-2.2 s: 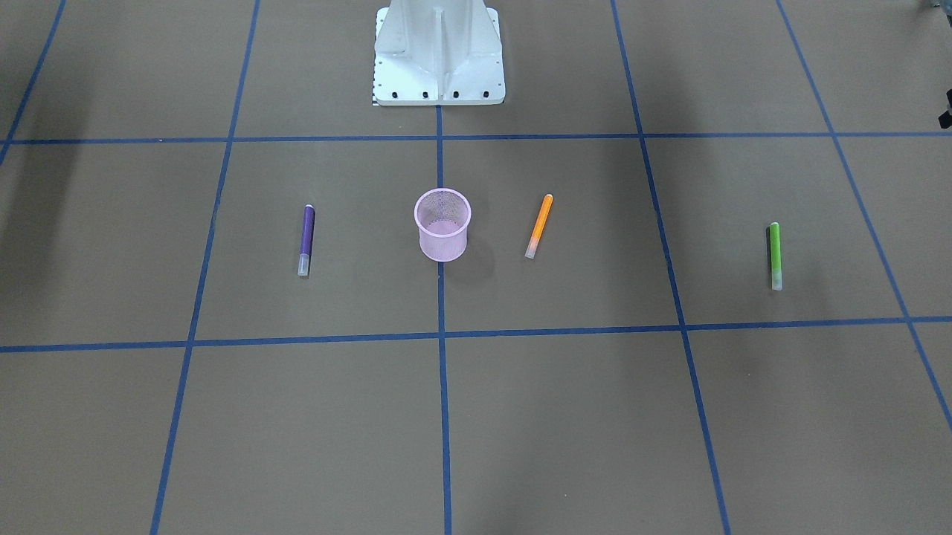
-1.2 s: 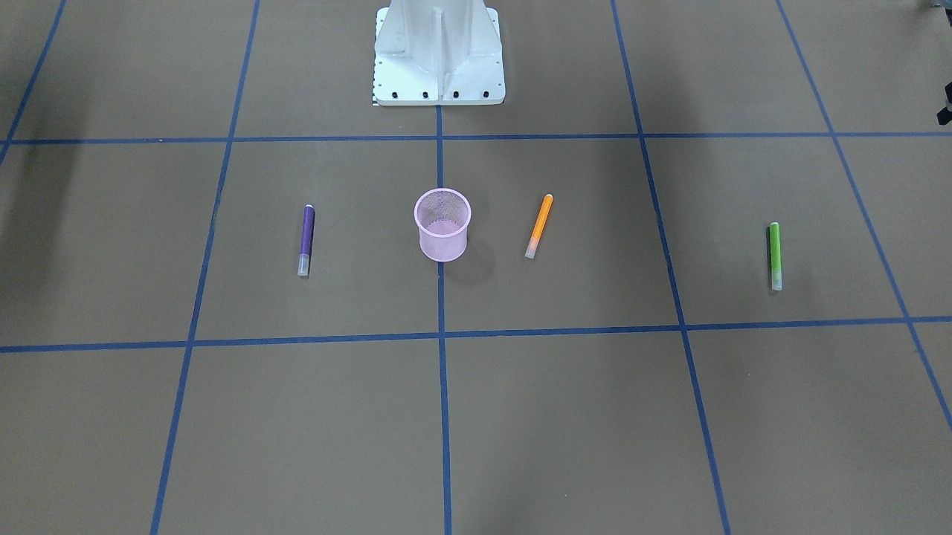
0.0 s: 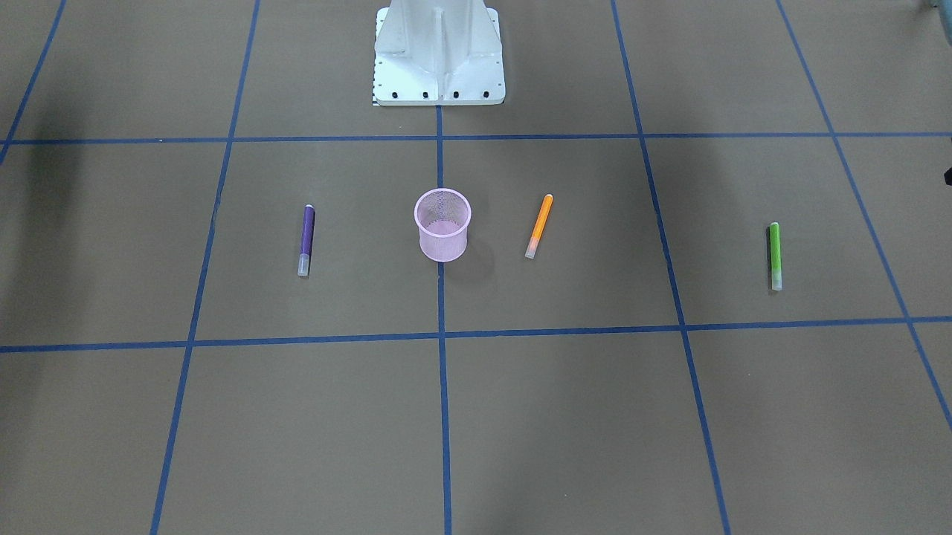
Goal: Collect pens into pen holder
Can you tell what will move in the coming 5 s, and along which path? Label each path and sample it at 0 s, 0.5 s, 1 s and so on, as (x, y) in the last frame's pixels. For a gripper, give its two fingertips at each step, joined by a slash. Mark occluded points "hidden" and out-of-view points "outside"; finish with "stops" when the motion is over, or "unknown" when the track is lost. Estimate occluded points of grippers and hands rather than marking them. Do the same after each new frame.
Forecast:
green pen: (775, 256) (775, 256) (775, 256) (775, 256) (775, 256) (775, 256) (773, 255) (764, 255) (756, 254) (660, 233) (566, 212)
robot's left gripper: outside/(951, 181) (933, 235)/(874, 216) (841, 260)/(792, 245) (806, 266)/(764, 254) (792, 268)/(768, 261) (789, 272)/(767, 266) (781, 271)/(767, 267) (777, 270)/(767, 267) (754, 268)/(745, 264) (669, 255)/(660, 247) (502, 200)/(494, 190)

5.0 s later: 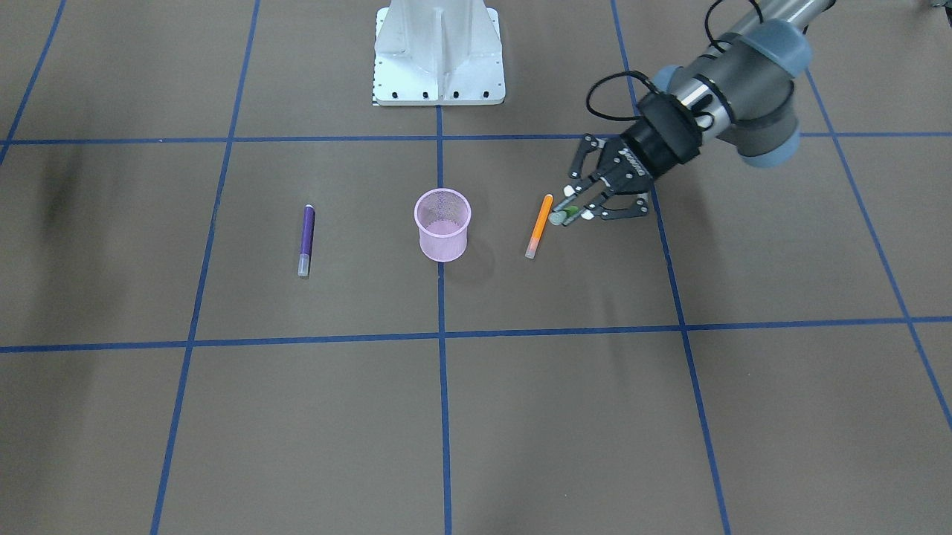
green pen: (571, 213) (502, 202) (438, 193) (440, 209) (443, 225) stops
robot's left gripper: (512, 205)/(505, 194) (432, 185)/(425, 176) (431, 196)/(425, 187) (442, 208)/(416, 173) (444, 220)/(404, 175) (504, 253)/(456, 216) (629, 217)/(571, 190) (675, 194)/(617, 170) (674, 191)/(615, 168) (677, 195)/(617, 173) (682, 196)/(621, 175)
robot's right gripper: outside outside outside outside outside (51, 246)/outside (180, 241)/(118, 257) (297, 244)/(240, 252) (336, 240)/(286, 244) (333, 241)/(298, 243) (321, 245)/(293, 245)

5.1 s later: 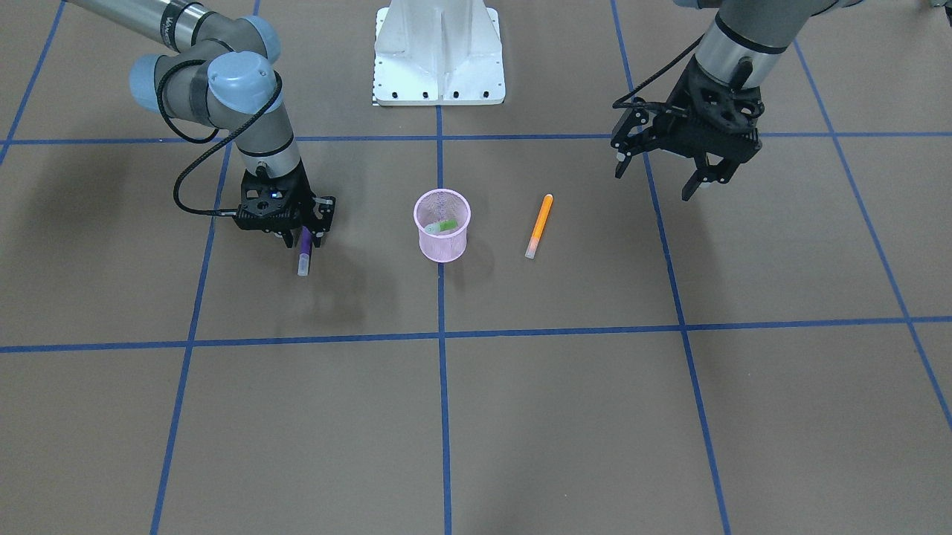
purple pen: (306, 241) (306, 241) (306, 241) (309, 240) (312, 239) (333, 244) (361, 235) (389, 222) (416, 209) (433, 216) (440, 226)
robot's left gripper: (682, 196)/(621, 175) (683, 197)/(622, 176) (683, 197)/(622, 176) (683, 198)/(622, 177) (683, 198)/(622, 177) (685, 199)/(624, 178) (696, 206)/(639, 179) stops
robot's right gripper: (320, 245)/(294, 246) (319, 245)/(297, 246) (319, 245)/(297, 246) (319, 246)/(301, 246) (320, 244)/(310, 245) (339, 251)/(329, 252) (393, 218)/(383, 222) (428, 200)/(417, 204) (428, 212)/(418, 215) (440, 209)/(419, 215) (462, 199)/(408, 217)

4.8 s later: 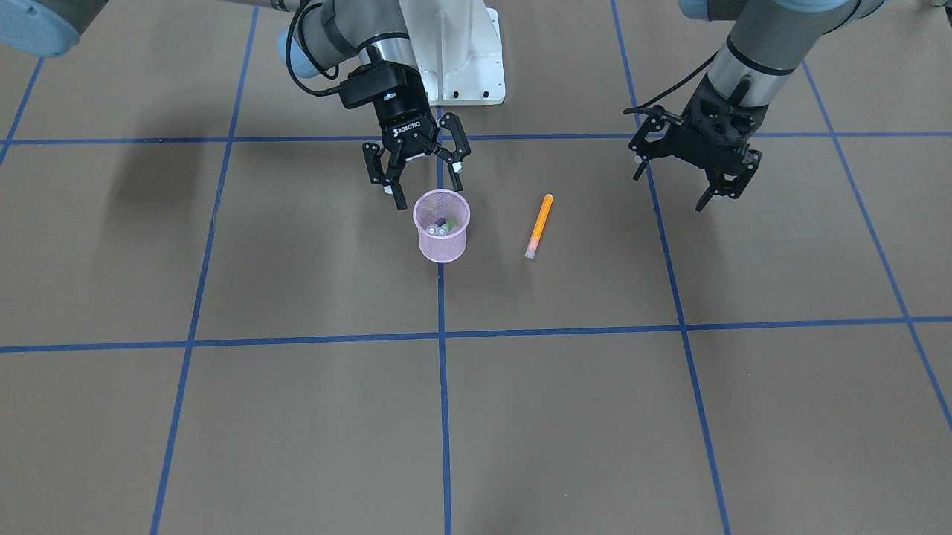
robot's left gripper: (696, 207)/(640, 179) (672, 206)/(616, 187) (618, 206)/(565, 194) (579, 229)/(533, 217) (561, 236)/(532, 227) (553, 232)/(527, 225) (545, 227)/(523, 220) (545, 227)/(524, 221) (545, 227)/(524, 221) stops
robot's right gripper: (456, 197)/(410, 212) (440, 240)/(384, 252) (352, 287)/(290, 293) (243, 289)/(177, 301) (197, 287)/(129, 303) (190, 287)/(123, 302) stops

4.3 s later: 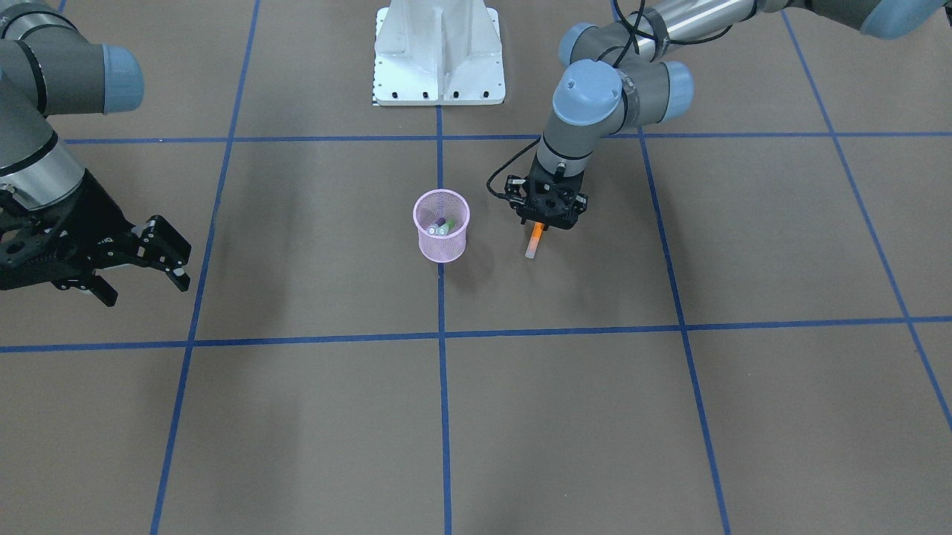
orange pen: (538, 226) (538, 226) (538, 226) (538, 226) (512, 226) (484, 226) (462, 222) (446, 214) (443, 218) stops
robot's left gripper: (544, 227)/(524, 222) (546, 231)/(528, 226) (546, 233)/(529, 228) (541, 232)/(530, 229) (530, 231)/(521, 229) (486, 223)/(477, 217) (457, 236)/(448, 229) (443, 218)/(435, 210) (446, 219)/(437, 211) (465, 227)/(425, 188) (474, 231)/(431, 192)
robot's right gripper: (187, 287)/(119, 302) (187, 288)/(120, 302) (187, 288)/(120, 302) (187, 288)/(120, 302) (188, 287)/(121, 302) (190, 287)/(122, 302) (192, 287)/(124, 302) (192, 287)/(124, 303) (191, 287)/(123, 303) (188, 288)/(120, 303) (136, 294)/(65, 310)

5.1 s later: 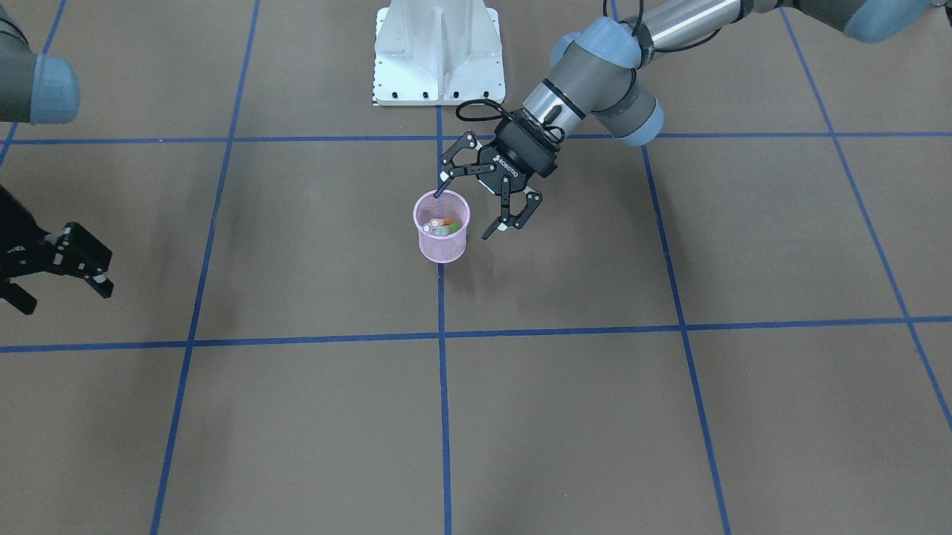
robot's left gripper: (480, 236)/(437, 198) (556, 266)/(509, 231) (608, 274)/(558, 239) stops
robot's right gripper: (114, 294)/(43, 310) outside outside outside outside outside outside outside outside outside outside

